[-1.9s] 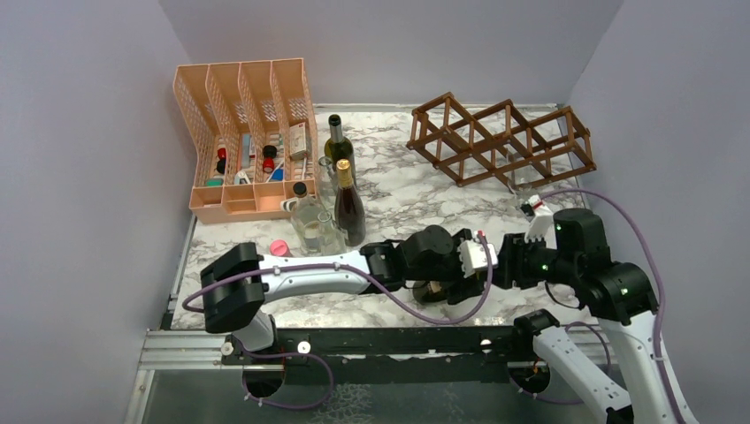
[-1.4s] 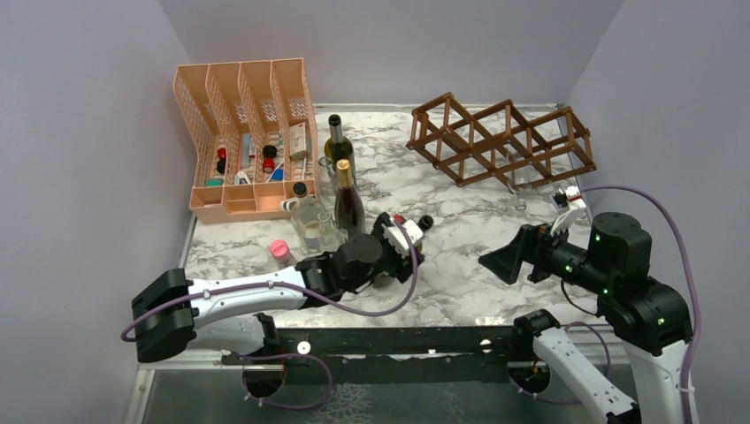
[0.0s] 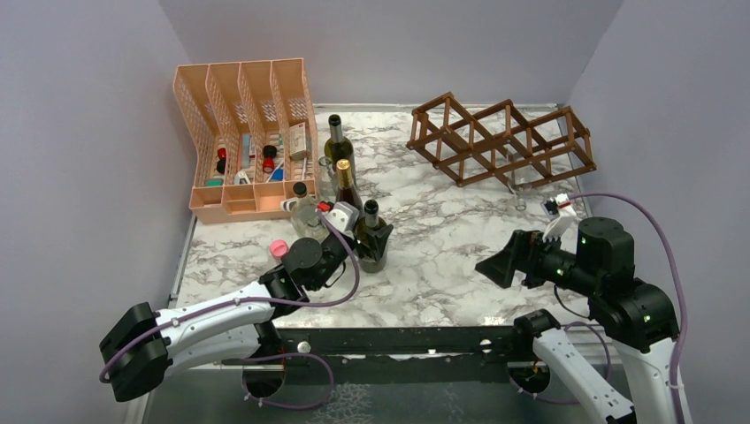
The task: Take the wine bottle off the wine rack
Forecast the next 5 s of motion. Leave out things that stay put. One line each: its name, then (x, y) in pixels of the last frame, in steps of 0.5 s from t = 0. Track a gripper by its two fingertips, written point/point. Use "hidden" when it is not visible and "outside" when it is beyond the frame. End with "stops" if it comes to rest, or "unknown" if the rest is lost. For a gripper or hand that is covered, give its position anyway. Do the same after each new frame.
robot's left gripper: (362, 206)/(392, 225) (373, 198)/(402, 220) (367, 180)/(399, 206) (380, 140)/(416, 172) (340, 145)/(379, 174) (310, 144)/(353, 167) (296, 138)/(341, 158) (299, 137)/(343, 157) (306, 138)/(348, 161) (311, 138)/(352, 162) (314, 138)/(354, 163)
robot's right gripper: (478, 264)/(505, 260) (479, 266)/(505, 262) (474, 266)/(500, 264) (467, 220)/(499, 226) (489, 193)/(519, 207) (510, 180)/(540, 196) (511, 188)/(538, 204) (512, 192)/(530, 207) (506, 189)/(519, 200) (508, 186)/(518, 195) (508, 193)/(514, 198)

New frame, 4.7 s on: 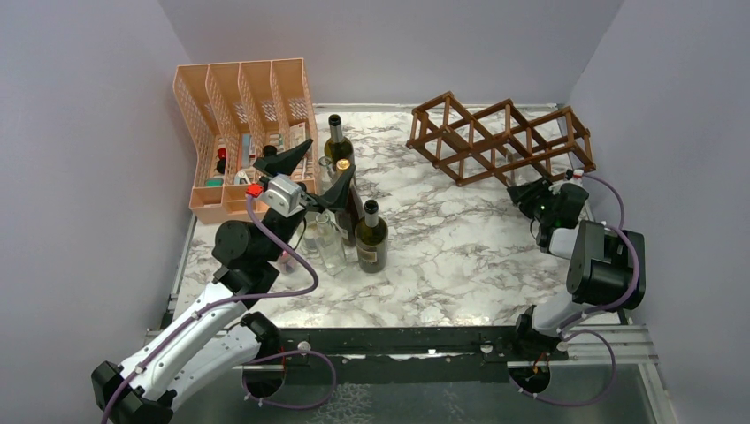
clear glass bottle: (510, 166) (512, 172) (514, 182) (513, 200) (479, 220) (444, 219) (449, 225) (446, 229) (442, 233) (436, 242) (430, 250)
robot's left gripper: (313, 138)/(353, 163) (315, 138)/(354, 163) (316, 138)/(356, 163) (313, 139)/(354, 162) (342, 130)/(374, 161) (450, 175)/(466, 221) (471, 219)/(477, 262) (471, 229)/(470, 258) (468, 232)/(467, 255) (450, 244)/(456, 267) (432, 240)/(448, 259)
robot's right gripper: (509, 188)/(515, 194) (508, 199)/(513, 204) (511, 212)/(517, 218) (513, 229)/(519, 235) (494, 243)/(501, 248) (469, 234)/(476, 235) (472, 247)/(479, 247) (476, 254)/(484, 254) (477, 255)/(485, 254) (492, 222)/(524, 222) (509, 207)/(545, 210)

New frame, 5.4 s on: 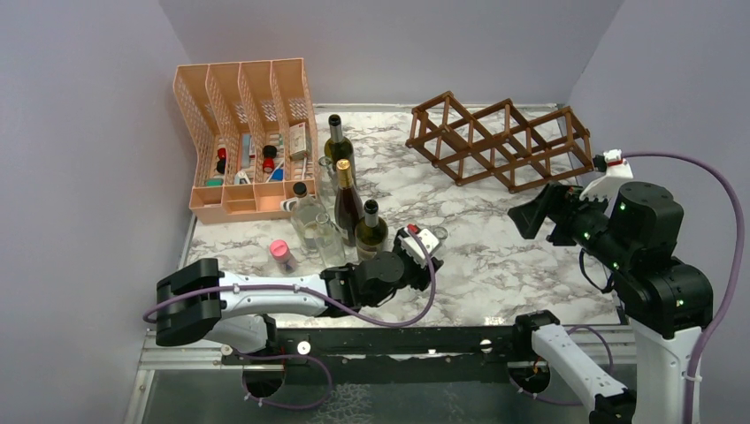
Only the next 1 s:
robot's left gripper: (425, 243)/(441, 260) (415, 238)/(443, 264) (424, 222)/(453, 254)

